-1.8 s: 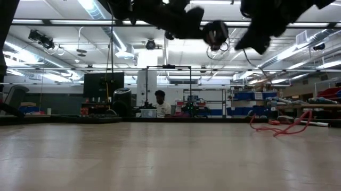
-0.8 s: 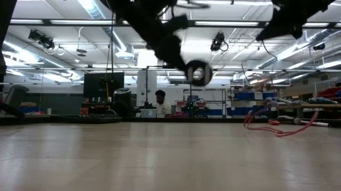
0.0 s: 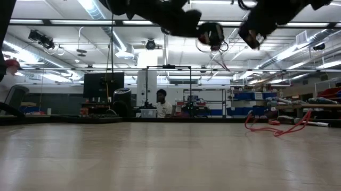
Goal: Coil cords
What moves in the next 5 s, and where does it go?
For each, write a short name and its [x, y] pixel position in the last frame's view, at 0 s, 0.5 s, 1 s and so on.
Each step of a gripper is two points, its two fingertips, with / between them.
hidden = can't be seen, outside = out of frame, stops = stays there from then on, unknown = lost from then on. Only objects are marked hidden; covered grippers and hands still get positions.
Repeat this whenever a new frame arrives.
black spool: [212, 34] [190, 76] [174, 89] [223, 30] [214, 21] [189, 73] hidden hidden [211, 38] [194, 65] [204, 56]
red cord: [259, 97] [265, 81] [259, 104] [270, 109] [249, 93] [259, 74] [261, 86] [263, 99] [259, 90] [259, 81] [263, 96]
robot's left gripper: [202, 36]/[202, 36] [181, 75]/[181, 75] [166, 85]/[166, 85] [213, 34]/[213, 34] [205, 25]/[205, 25] [181, 71]/[181, 71] [186, 72]/[186, 72] [225, 2]/[225, 1] [207, 17]/[208, 17] [186, 68]/[187, 68] [184, 71]/[184, 71]
robot's right gripper: [245, 26]/[244, 26] outside [252, 25]/[252, 25] [258, 57]/[258, 57] [231, 13]/[231, 13] outside [258, 35]/[258, 35] [250, 57]/[250, 57] [230, 7]/[230, 7] outside [251, 26]/[251, 26]

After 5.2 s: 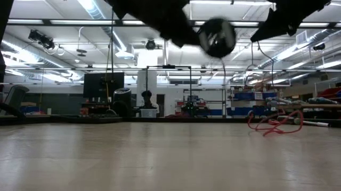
black spool: [217, 38] [209, 51] [201, 64] [200, 63] [230, 1] [211, 39] [206, 55] [214, 43] [229, 4] [215, 27] [182, 81]
red cord: [264, 106] [261, 106] [259, 105] [257, 104] [256, 104] [248, 90] [253, 93] [265, 104] [264, 101] [253, 90] [257, 91]
robot's left gripper: [207, 44]/[207, 44] outside [196, 58]/[196, 58] [191, 68]/[191, 67] [223, 4]/[223, 4] [204, 38]/[204, 38] [181, 73]/[181, 73] [208, 43]/[208, 43] outside [211, 31]/[211, 31] [173, 80]/[173, 80]
robot's right gripper: [252, 39]/[252, 39] [225, 36]/[225, 36] outside [251, 33]/[251, 33] [237, 48]/[237, 48] [219, 11]/[219, 11] outside [255, 39]/[255, 39] [234, 40]/[234, 40] outside [246, 9]/[246, 9]

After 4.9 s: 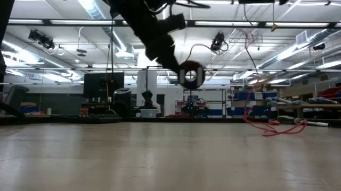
black spool: [191, 75] [178, 76] [207, 37] [217, 16] [217, 8] [217, 8] [218, 7] [219, 5] [207, 31] [209, 32] [217, 24]
red cord: [256, 86] [264, 105] [271, 111] [267, 115] [266, 115] [266, 115] [266, 115] [266, 115] [266, 116] [268, 115] [272, 114]
robot's left gripper: [182, 74]/[182, 74] [161, 87]/[161, 87] [209, 30]/[209, 30] [208, 20]/[208, 20] [209, 13]/[209, 13] [209, 15]/[209, 15] [210, 13]/[210, 12] [211, 9]/[211, 9] [200, 30]/[200, 30] [177, 67]/[177, 67] [207, 30]/[207, 30]
robot's right gripper: [240, 1]/[240, 1] [252, 37]/[252, 37] [259, 48]/[259, 49] [242, 60]/[243, 63] [219, 65]/[222, 64] [222, 64]/[225, 64] [224, 74]/[227, 75] [218, 73]/[218, 73] [215, 58]/[215, 58] [234, 25]/[234, 25] [255, 64]/[255, 64]

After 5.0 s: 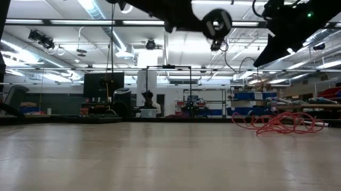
black spool: [217, 24] [220, 7] [206, 14] [202, 56] [201, 59] [197, 40] [192, 6] [190, 0] [191, 1] [185, 25] [168, 62]
red cord: [272, 114] [270, 112] [267, 113] [261, 119] [258, 119] [259, 118] [259, 113] [261, 111] [262, 112] [265, 112] [265, 108]
robot's left gripper: [207, 30]/[207, 30] [211, 14]/[211, 14] [199, 23]/[199, 23] [192, 63]/[192, 63] [194, 65]/[194, 65] [187, 44]/[187, 44] [186, 7]/[186, 7] outside outside [177, 37]/[177, 37] [158, 64]/[158, 64]
robot's right gripper: [255, 64]/[255, 64] [240, 40]/[240, 41] [268, 61]/[268, 63] [238, 37]/[237, 42] [218, 38]/[217, 43] [234, 62]/[234, 65] [231, 67]/[231, 70] [215, 85]/[216, 85] [213, 87]/[213, 87] [248, 82]/[248, 82] [241, 39]/[241, 39]

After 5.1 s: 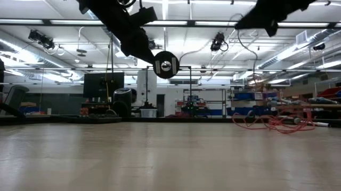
black spool: [166, 65] [177, 74] [189, 59] [196, 46] [197, 42] [199, 33] [202, 23] [204, 17] [203, 17] [200, 31] [197, 46]
red cord: [264, 106] [258, 105] [257, 105] [257, 108] [258, 113] [257, 115] [257, 114] [257, 113] [258, 113] [259, 111] [260, 110]
robot's left gripper: [158, 65]/[158, 65] [169, 74]/[169, 74] [184, 59]/[184, 59] [189, 48]/[190, 47] [190, 47]/[190, 47] [191, 43]/[191, 43] [197, 29]/[198, 29] [198, 24]/[199, 24] [198, 21]/[199, 21] [198, 36]/[198, 36] [187, 58]/[187, 58]
robot's right gripper: [235, 27]/[235, 27] [214, 5]/[214, 5] [193, 3]/[193, 3] [188, 13]/[188, 13] [200, 29]/[198, 32] [210, 42]/[210, 43] [211, 58]/[213, 59] [210, 67]/[212, 69] [215, 74]/[215, 74] [246, 72]/[246, 72] [238, 26]/[238, 26]

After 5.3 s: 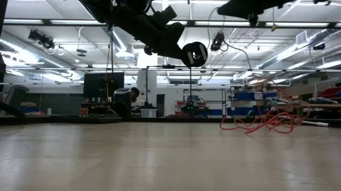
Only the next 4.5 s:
black spool: [194, 55] [195, 50] [197, 45] [196, 47] [197, 33] [196, 33] [194, 41] [193, 45] [192, 41] [197, 31]
red cord: [261, 109] [259, 111] [252, 117] [253, 114] [252, 116] [254, 116] [257, 115] [257, 115] [255, 116] [251, 117]
robot's left gripper: [186, 58]/[186, 58] [187, 55]/[187, 54] [190, 51]/[190, 51] [189, 52]/[189, 52] [194, 41]/[194, 41] [190, 32]/[190, 32] [187, 47]/[187, 47] [183, 53]/[184, 53] [185, 49]/[185, 49] [191, 36]/[191, 36]
robot's right gripper: [218, 11]/[218, 11] [188, 29]/[188, 29] [196, 31]/[196, 31] [197, 21]/[197, 21] [197, 39]/[197, 39] [222, 66]/[222, 66] [235, 50]/[235, 50] [211, 19]/[211, 19] [187, 19]/[187, 19] [190, 42]/[190, 42]

